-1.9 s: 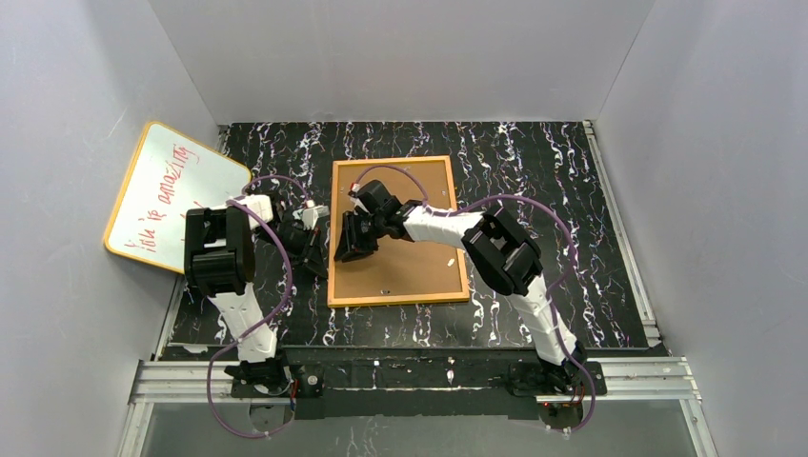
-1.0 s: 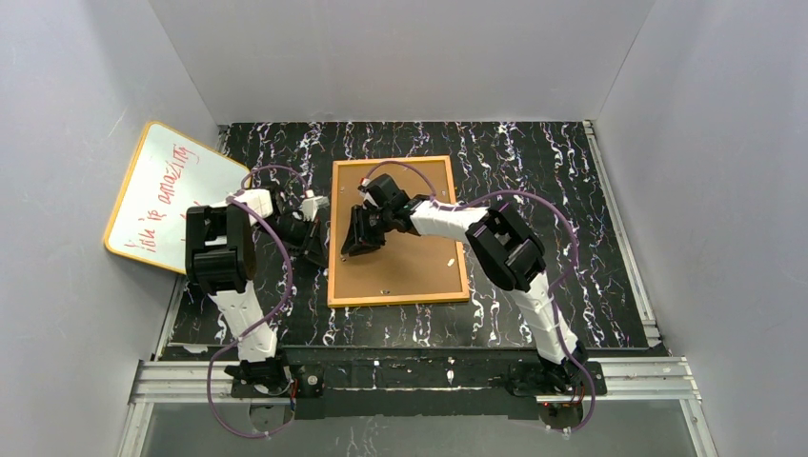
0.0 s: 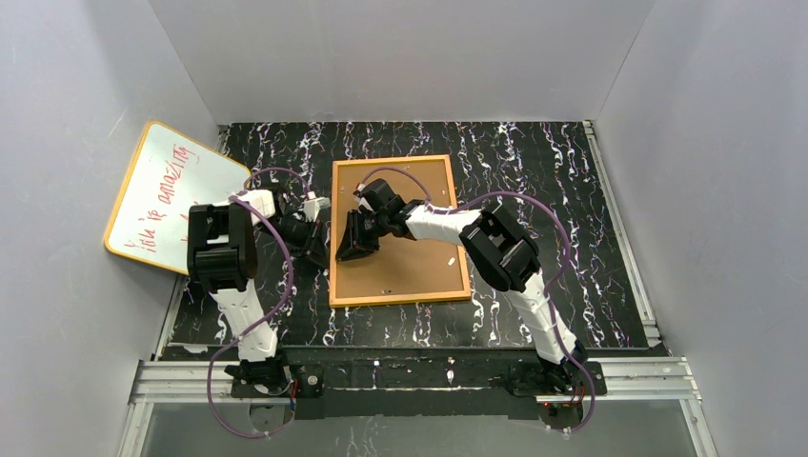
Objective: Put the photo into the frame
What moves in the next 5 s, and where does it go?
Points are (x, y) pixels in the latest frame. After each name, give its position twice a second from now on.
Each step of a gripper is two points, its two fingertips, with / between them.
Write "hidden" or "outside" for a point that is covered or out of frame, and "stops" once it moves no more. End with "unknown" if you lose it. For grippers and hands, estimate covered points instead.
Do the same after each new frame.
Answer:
left gripper: (324, 269)/(328, 264) (326, 269)/(329, 264) (330, 249)/(334, 243) (334, 228)/(338, 223) (337, 210)/(342, 205) (338, 212)/(342, 207) (338, 212)/(342, 207) (338, 212)/(342, 207) (338, 212)/(342, 207) (338, 217)/(342, 212) (338, 223)/(342, 218)
right gripper: (336, 258)/(343, 260) (336, 258)/(343, 260) (341, 234)/(350, 238) (347, 210)/(357, 216) (352, 188)/(364, 196) (348, 184)/(357, 192) stops

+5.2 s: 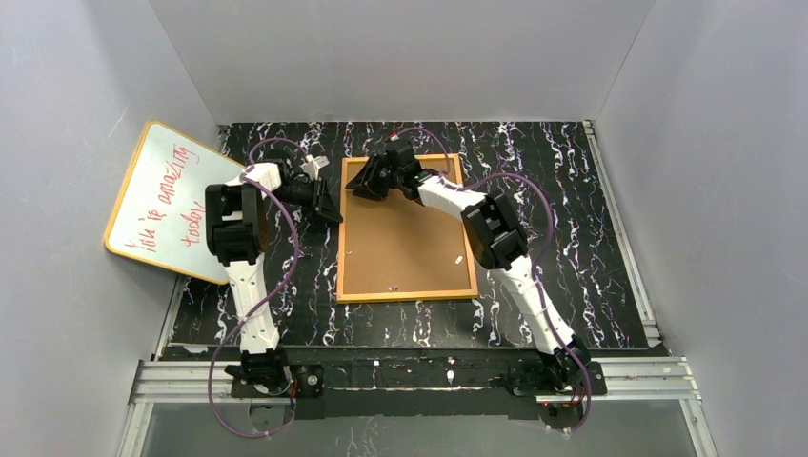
wooden picture frame: (404, 227) (404, 227) (404, 227) (404, 227) (395, 221) (401, 222) (407, 224) (412, 227) (413, 236) (415, 244) (415, 246)
left gripper: (338, 225)/(342, 220) (338, 225)/(342, 220) (324, 249)/(329, 243) (333, 277)/(339, 272) (345, 278)/(352, 273) (340, 244)/(347, 239) (335, 210)/(342, 206) (329, 189)/(336, 185) (320, 218)/(327, 213) (325, 260)/(331, 255) (324, 261)/(329, 255)
right gripper: (346, 187)/(353, 194) (341, 184)/(349, 192) (406, 171)/(428, 190) (459, 191)/(480, 216) (429, 165)/(450, 190) (444, 193)/(468, 219) (460, 221)/(486, 248) (473, 240)/(501, 266) (478, 221)/(506, 247) (475, 182)/(504, 206) (421, 181)/(442, 198)

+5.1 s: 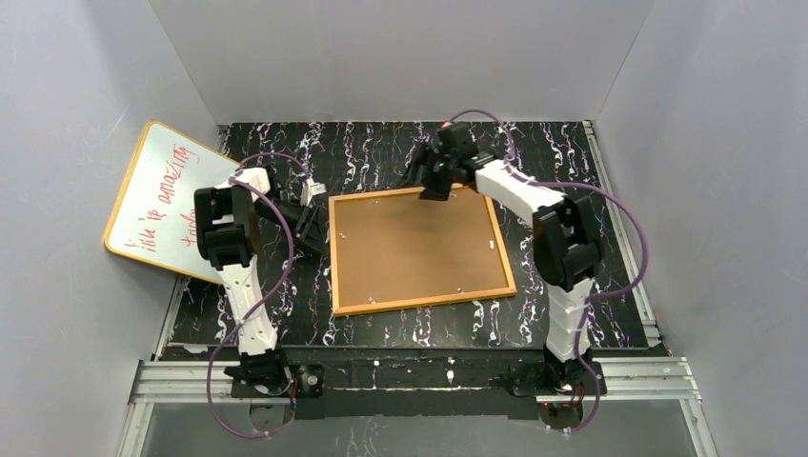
right gripper: (401, 184)/(420, 198) (370, 203)/(387, 213) (351, 216)/(364, 225) (334, 228)/(344, 235) (332, 231)/(342, 238) (333, 232)/(343, 240) (333, 232)/(343, 240) (330, 230)/(340, 239) (328, 228)/(338, 239) (328, 228)/(338, 239) (370, 187)/(387, 205)

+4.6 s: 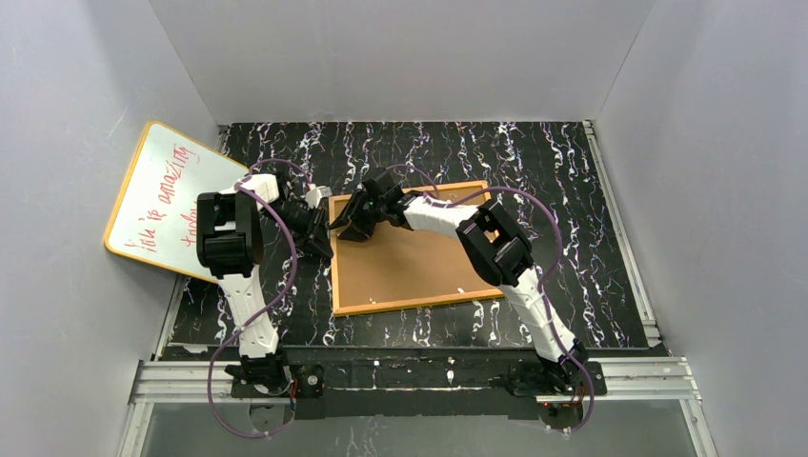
wooden picture frame: (415, 246) (415, 246) (415, 246) (421, 243) (431, 233) (433, 227) (434, 229) (428, 236) (425, 246) stops
left gripper: (328, 260)/(332, 255) (324, 257)/(329, 252) (323, 272)/(329, 268) (333, 284)/(340, 279) (356, 268)/(364, 264) (344, 215)/(352, 211) (337, 211)/(345, 207) (336, 245)/(342, 240) (330, 273)/(335, 268) (337, 279)/(343, 274) (342, 282)/(347, 277)
right gripper: (328, 228)/(338, 239) (381, 176)/(399, 196) (447, 183)/(470, 205) (466, 185)/(490, 208) (459, 162)/(477, 187) (472, 193)/(494, 218) (479, 236)/(505, 259) (476, 223)/(502, 244) (474, 200)/(500, 218) (406, 219)/(432, 231) (362, 242)/(383, 252)

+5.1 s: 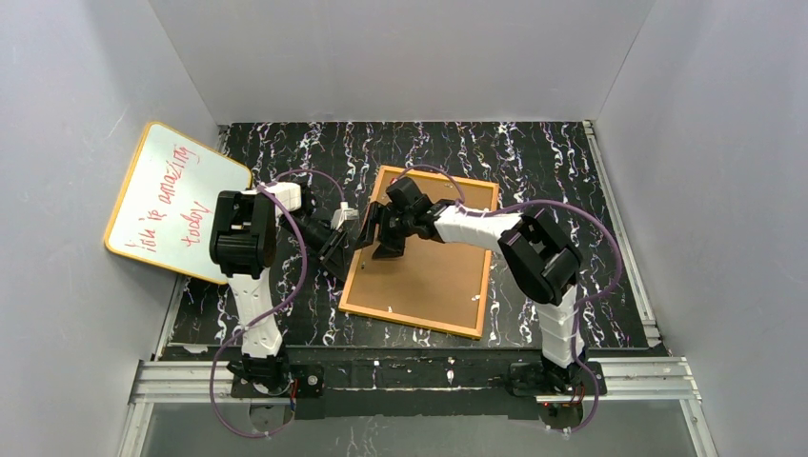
wooden picture frame: (424, 249) (424, 249) (424, 249) (423, 245) (422, 240) (417, 236) (414, 234) (414, 234) (414, 234) (414, 234) (423, 237)
left gripper: (342, 283)/(347, 278) (342, 283)/(347, 278) (342, 283)/(347, 278) (344, 283)/(349, 278) (346, 284)/(351, 279) (344, 280)/(349, 275) (338, 271)/(343, 266) (342, 280)/(347, 275) (339, 264)/(344, 259) (346, 227)/(351, 222) (355, 218)/(360, 213)
right gripper: (355, 247)/(374, 258) (353, 251)/(370, 262) (352, 255)/(366, 266) (353, 256)/(364, 266) (353, 257)/(362, 265) (352, 258)/(361, 265) (354, 258)/(366, 265) (350, 255)/(359, 263) (357, 244)/(369, 255) (375, 209)/(388, 222) (381, 196)/(395, 208)

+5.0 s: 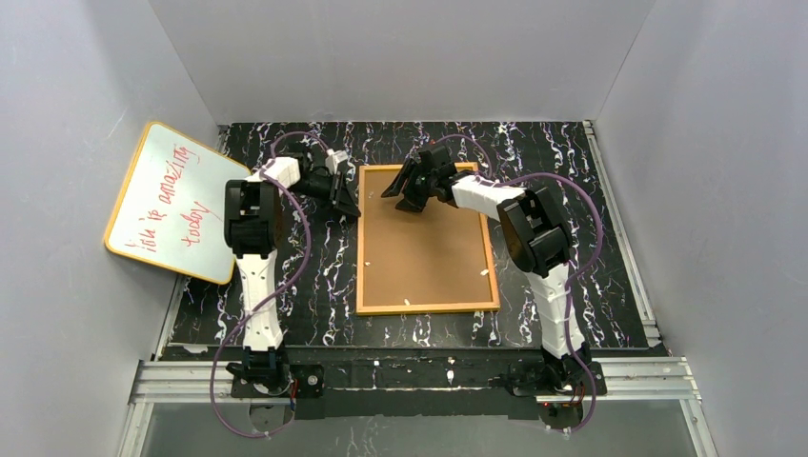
wooden picture frame: (423, 237) (439, 246) stops
left gripper: (355, 218)/(360, 213) (369, 232)/(372, 227) (369, 232)/(372, 227) (369, 232)/(372, 227) (369, 233)/(372, 228) (369, 234)/(372, 229) (369, 235)/(372, 230) (369, 235)/(372, 230) (369, 235)/(372, 230) (369, 235)/(372, 230) (344, 228)/(349, 223)
right gripper: (381, 196)/(395, 208) (376, 194)/(390, 206) (371, 194)/(383, 204) (368, 194)/(380, 202) (387, 186)/(398, 195) (415, 174)/(424, 185) (425, 171)/(436, 183) (425, 173)/(436, 185) (432, 171)/(439, 182) (434, 170)/(441, 181) (381, 191)/(393, 196)

